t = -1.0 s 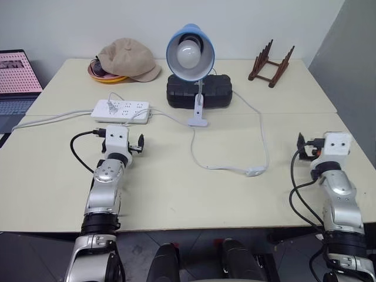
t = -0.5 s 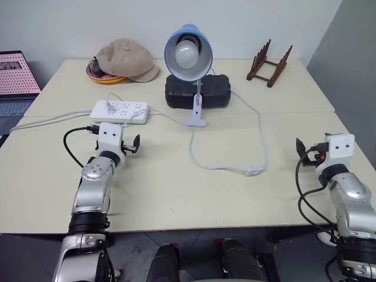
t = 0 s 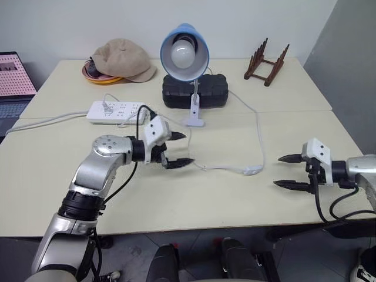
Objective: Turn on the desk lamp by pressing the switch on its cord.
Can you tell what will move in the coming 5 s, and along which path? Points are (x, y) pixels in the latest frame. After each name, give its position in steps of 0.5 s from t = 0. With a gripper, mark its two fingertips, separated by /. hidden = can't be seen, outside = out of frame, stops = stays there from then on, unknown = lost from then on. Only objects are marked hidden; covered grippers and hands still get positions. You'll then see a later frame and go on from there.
white inline cord switch: (254, 171) (254, 171) (250, 162) (242, 148) (235, 141) (228, 149) (228, 147) (229, 146) (228, 147) (229, 145) (229, 150)
left gripper: (187, 136)/(195, 160) (201, 149)/(205, 175) (206, 153)/(209, 179) (206, 153)/(211, 177) (209, 148)/(218, 166) (220, 139)/(230, 152) (222, 140)/(231, 150) (224, 142)/(231, 148) (219, 144)/(226, 152) (200, 146)/(207, 161) (187, 137)/(196, 163)
right gripper: (273, 182)/(278, 159) (258, 183)/(258, 160) (250, 174)/(250, 156) (244, 159)/(246, 149) (237, 151)/(240, 145) (231, 160)/(236, 152) (231, 159)/(236, 151) (231, 159)/(236, 151) (231, 160)/(235, 152) (232, 155)/(236, 148) (233, 156)/(236, 149)

